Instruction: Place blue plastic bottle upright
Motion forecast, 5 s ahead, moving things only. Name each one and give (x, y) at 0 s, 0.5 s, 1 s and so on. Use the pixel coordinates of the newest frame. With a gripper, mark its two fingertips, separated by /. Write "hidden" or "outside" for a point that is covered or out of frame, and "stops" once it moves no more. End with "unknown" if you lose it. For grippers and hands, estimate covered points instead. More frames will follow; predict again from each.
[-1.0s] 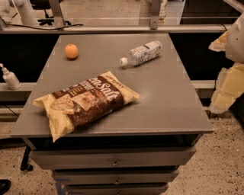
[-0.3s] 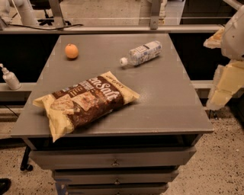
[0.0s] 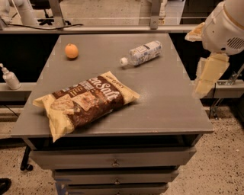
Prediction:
clear plastic water bottle with blue label: (143, 54) (143, 54) (143, 54) (143, 54) (143, 54) (142, 53) (142, 53) (141, 49) (144, 48) (148, 47) (149, 42)
robot gripper with yellow fingers: (196, 96)/(186, 38) (173, 84)/(160, 33) (152, 78)/(138, 31) (142, 73)/(128, 29) (137, 67)/(122, 27) (140, 65)/(124, 30) (144, 62)/(125, 34) (142, 57)/(133, 43) (145, 56)/(136, 43) (149, 52)/(142, 40) (149, 48)/(144, 35)

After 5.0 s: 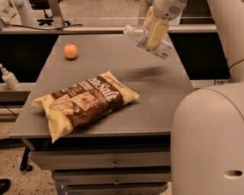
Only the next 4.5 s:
clear plastic water bottle with blue label: (149, 42) (144, 36) (141, 32) (144, 36) (148, 44) (150, 51) stops
robot gripper with yellow fingers: (149, 48)/(144, 35) (143, 41)/(139, 29) (138, 34)/(136, 24) (143, 38)/(143, 29) (146, 47)/(149, 37) (148, 55)/(151, 43) (149, 59)/(152, 46) (149, 60)/(152, 46) (149, 59)/(152, 45) (156, 70)/(161, 39)

